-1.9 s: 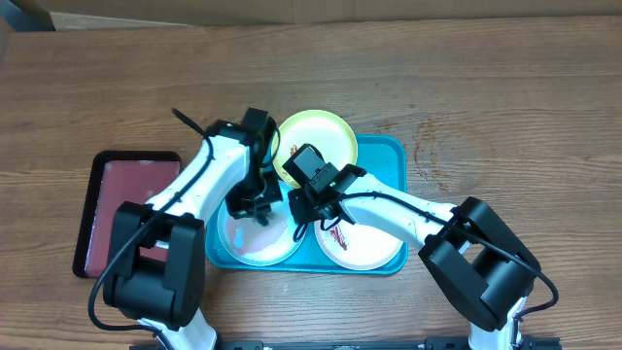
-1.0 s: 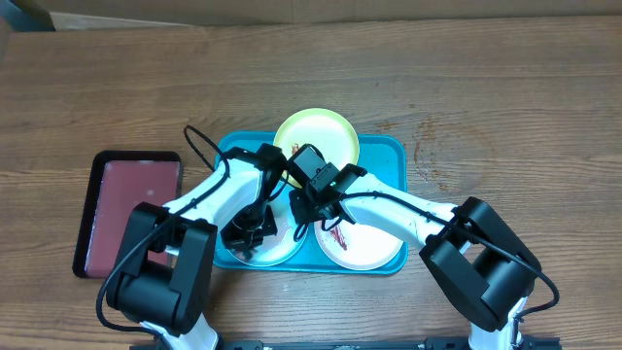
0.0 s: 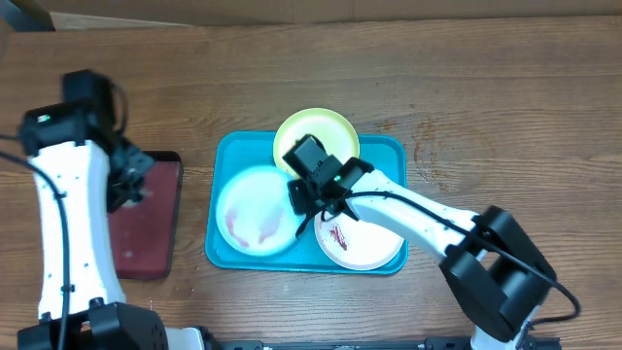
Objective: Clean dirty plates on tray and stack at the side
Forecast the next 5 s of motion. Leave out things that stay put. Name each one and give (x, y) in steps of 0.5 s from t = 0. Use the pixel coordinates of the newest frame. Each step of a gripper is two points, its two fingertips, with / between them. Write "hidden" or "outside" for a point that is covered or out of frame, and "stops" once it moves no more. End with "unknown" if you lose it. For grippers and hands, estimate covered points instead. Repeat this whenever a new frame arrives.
light blue plate: (259, 211) (261, 171) (264, 162) (262, 163) (277, 155) (381, 138) (483, 127) (490, 142) (493, 149) stops
green sponge: (131, 192) (117, 215) (122, 217) stops
robot's left gripper: (131, 193)/(131, 193) (121, 219)/(121, 218) (122, 216)/(122, 216) stops
robot's right gripper: (303, 196)/(303, 196) (311, 151)/(311, 151) (288, 156)/(288, 156) (289, 155)/(289, 155) (323, 150)/(323, 150) (432, 135)/(432, 135) (530, 157)/(530, 157) (512, 150)/(524, 162) (375, 126)/(409, 128) (349, 136)/(380, 136) (341, 144)/(353, 144)

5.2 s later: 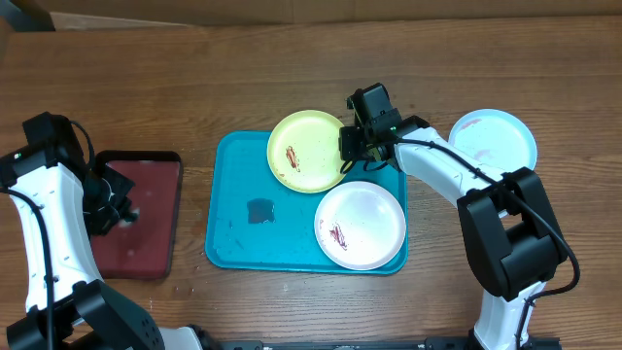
yellow plate: (309, 152) (296, 163) (260, 187) (264, 187) (267, 188) (267, 188) (267, 186) (267, 185) (267, 185) (265, 186) (271, 176)
green sponge: (126, 214) (131, 210) (193, 175) (230, 181) (251, 189) (246, 201) (251, 188) (253, 176) (243, 187) (225, 187) (183, 163)
robot's left gripper: (125, 214)/(125, 213) (127, 212)/(127, 212) (196, 181)/(196, 181) (231, 177)/(232, 177) (272, 183)/(272, 183) (260, 203)/(260, 203) (233, 187)/(233, 187) (274, 181)/(274, 181) (249, 191)/(249, 191) (221, 196)/(222, 196) (181, 153)/(181, 153)
robot's right gripper: (342, 146)/(353, 145) (336, 156)/(338, 156) (304, 183)/(304, 183) (310, 193)/(310, 193) (310, 193)/(310, 193) (310, 192)/(310, 192) (311, 191)/(311, 191) (311, 189)/(311, 189) (311, 189)/(311, 189) (309, 189)/(309, 189) (317, 176)/(317, 176)

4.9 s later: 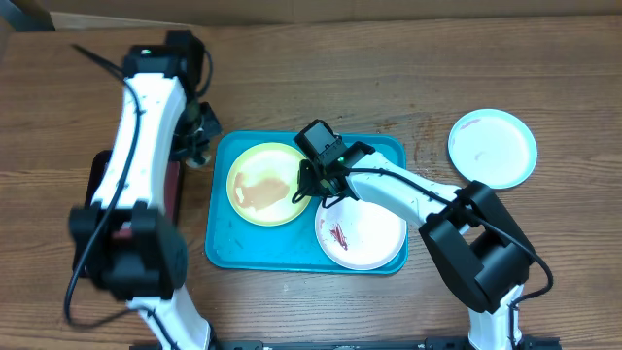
yellow plate: (269, 184) (276, 147) (288, 127) (319, 125) (372, 132) (432, 140) (493, 149) stops
green sponge: (197, 158) (128, 181) (101, 191) (105, 193) (109, 194) (112, 195) (116, 195) (118, 195) (120, 194) stops
robot's left gripper: (193, 154)/(193, 154) (108, 174)/(108, 174) (99, 188)/(100, 187) (101, 187)/(101, 187) (112, 196)/(112, 196) (114, 194)/(115, 194) (115, 191)/(115, 191) (117, 190)/(118, 190) stops
robot's right gripper: (313, 184)/(313, 184) (326, 129)/(326, 128) (311, 122)/(311, 122) (348, 119)/(348, 119) (456, 132)/(456, 132) (541, 156)/(541, 156) (491, 141)/(522, 167) (369, 194)/(403, 180) (371, 206)/(400, 188) (369, 205)/(396, 188) (371, 211)/(391, 199)

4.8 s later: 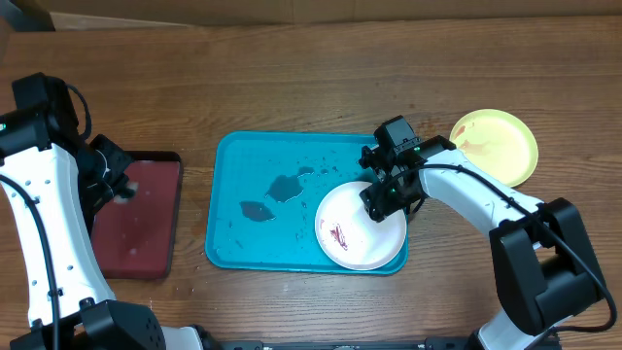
white plate: (361, 226) (351, 226) (346, 222) (320, 209) (301, 207) stops
green sponge: (123, 193) (124, 193) (135, 187) (195, 167) (277, 186) (295, 210) (293, 213) (263, 206) (304, 196) (305, 200) (296, 206)
robot's left gripper: (122, 188)/(122, 188) (122, 188)/(122, 188) (128, 183)/(128, 183) (199, 171)/(199, 171) (278, 193)/(278, 193) (298, 212)/(298, 212) (287, 216)/(288, 216) (266, 206)/(266, 206) (316, 199)/(316, 199) (309, 196)/(309, 196) (300, 208)/(300, 208)
robot's right gripper: (369, 212)/(396, 196) (373, 211)/(387, 203) (374, 212)/(384, 208) (361, 200)/(361, 200) (342, 205)/(342, 205) (342, 203)/(342, 203) (345, 207)/(345, 207) stops

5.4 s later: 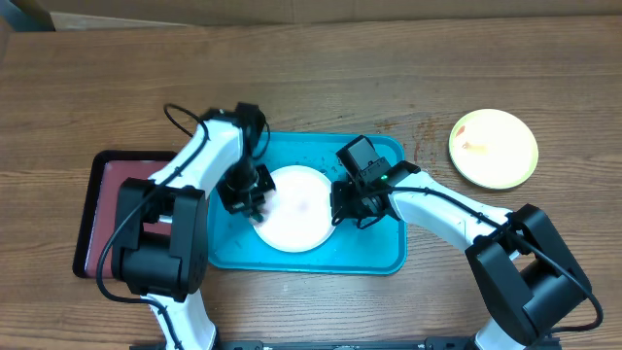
white plate: (294, 208) (289, 182) (284, 157) (305, 147) (326, 137) (377, 132) (471, 135) (494, 145) stops
green sponge: (257, 210) (181, 207) (105, 203) (109, 210) (114, 217) (117, 221) (117, 221) (117, 221) (114, 206) (133, 215) (139, 231)
robot's left gripper: (252, 212)/(252, 212) (211, 161)/(211, 161) (102, 203)/(102, 202) (114, 222)/(115, 221) (116, 221)/(116, 220) (116, 220)/(116, 220) (116, 218)/(116, 218) (115, 217)/(116, 216) (112, 206)/(112, 205) (133, 214)/(133, 214) (132, 231)/(152, 202)
robot's right gripper: (340, 208)/(340, 208) (347, 199)/(347, 199) (326, 140)/(326, 140) (317, 127)/(317, 127) (328, 126)/(328, 126) (439, 113)/(439, 113) (526, 157)/(526, 157) (529, 165)/(539, 175) (454, 145)/(484, 171) (345, 170)/(380, 175) (308, 188)/(344, 186)

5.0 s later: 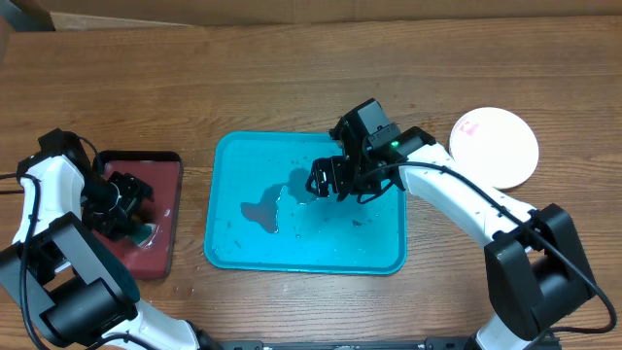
robot's left gripper: (132, 231)/(152, 202) (116, 206)/(141, 167) (146, 221)/(184, 189) (162, 250)/(203, 219) stops
robot's right gripper: (308, 188)/(344, 186) (311, 193)/(348, 191) (365, 219)/(413, 211) (382, 233)/(437, 216) (388, 239)/(444, 223) (392, 235)/(447, 220) (443, 203)/(494, 201) (436, 204)/(481, 193) (448, 198)/(494, 189) (460, 196)/(510, 195) (460, 196)/(512, 195)

